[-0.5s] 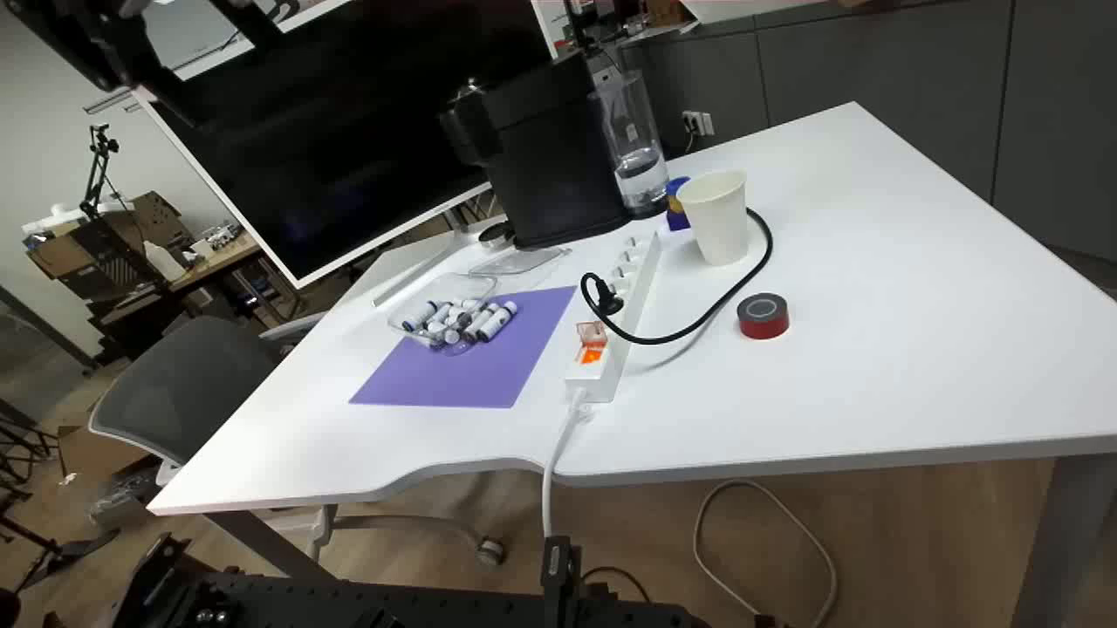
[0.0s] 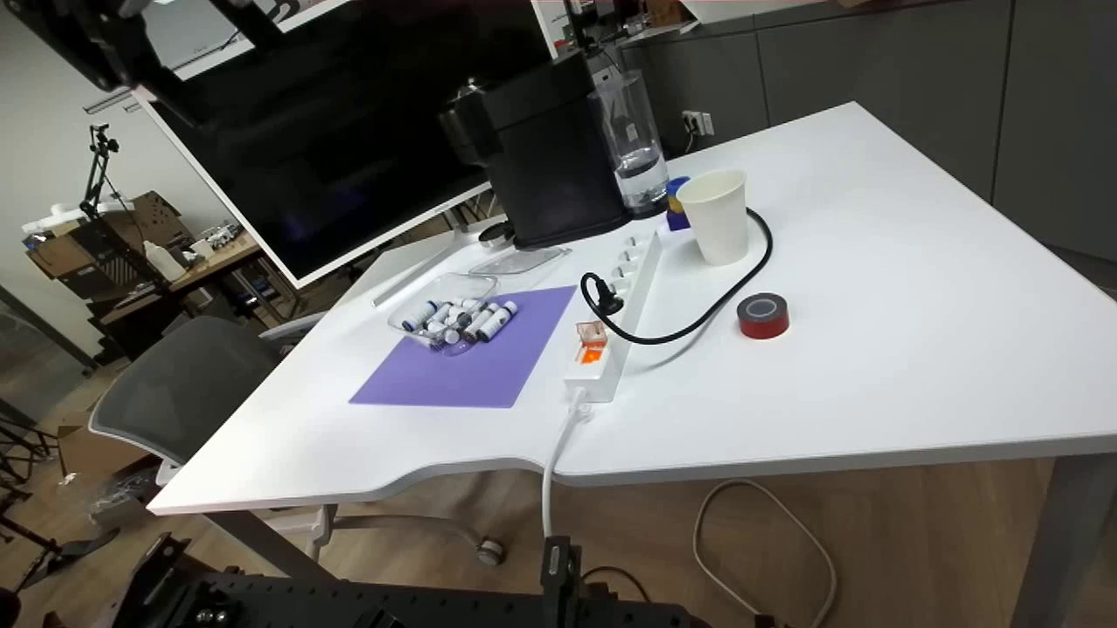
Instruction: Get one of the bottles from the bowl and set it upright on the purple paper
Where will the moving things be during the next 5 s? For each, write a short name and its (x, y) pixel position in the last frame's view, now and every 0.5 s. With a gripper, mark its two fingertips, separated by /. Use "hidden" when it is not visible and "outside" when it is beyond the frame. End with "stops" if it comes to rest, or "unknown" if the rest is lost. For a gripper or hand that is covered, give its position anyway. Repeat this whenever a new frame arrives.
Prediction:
black two-finger gripper: (201, 127)/(281, 49) (221, 175)/(310, 115) (248, 228)/(341, 184) (306, 296)/(381, 255) (342, 293)/(410, 255) (380, 302)/(433, 261) (413, 312)/(456, 269) (429, 321)/(471, 282) (448, 321)/(473, 301) (456, 320)/(470, 307) (458, 316)/(472, 305)

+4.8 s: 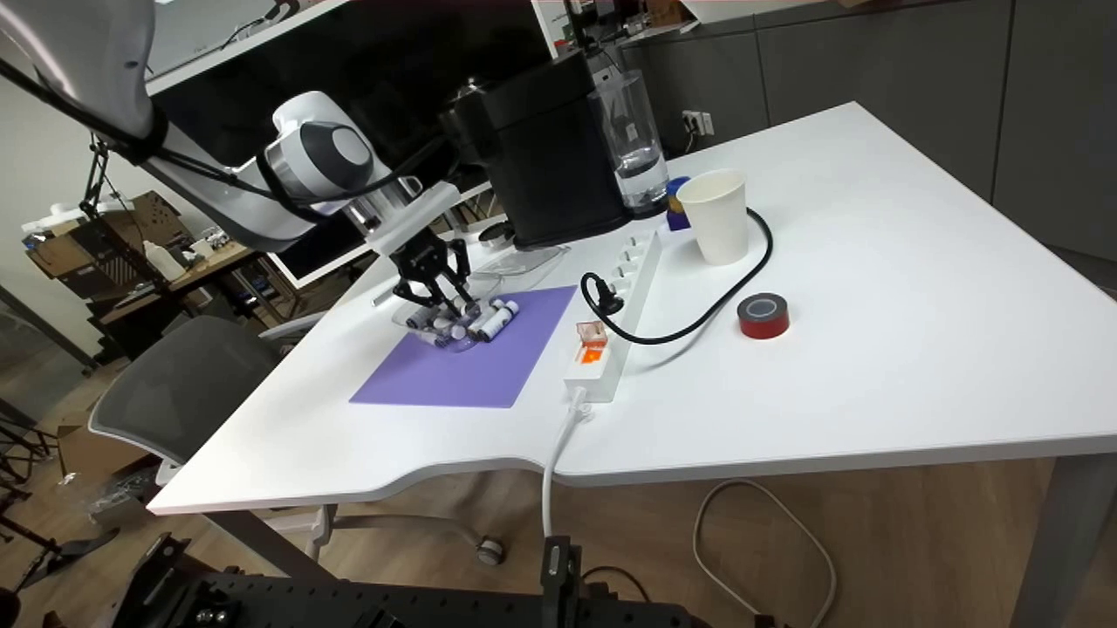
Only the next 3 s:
small white bottle with dark cap: (464, 309) (467, 314) (470, 320) (474, 327) (480, 337) stops
black two-finger gripper: (457, 316)/(471, 304) (459, 317)/(474, 306) (460, 318)/(476, 308) (462, 321)/(480, 312) (468, 325)/(488, 317) (455, 317)/(498, 300) (442, 309)/(508, 283)

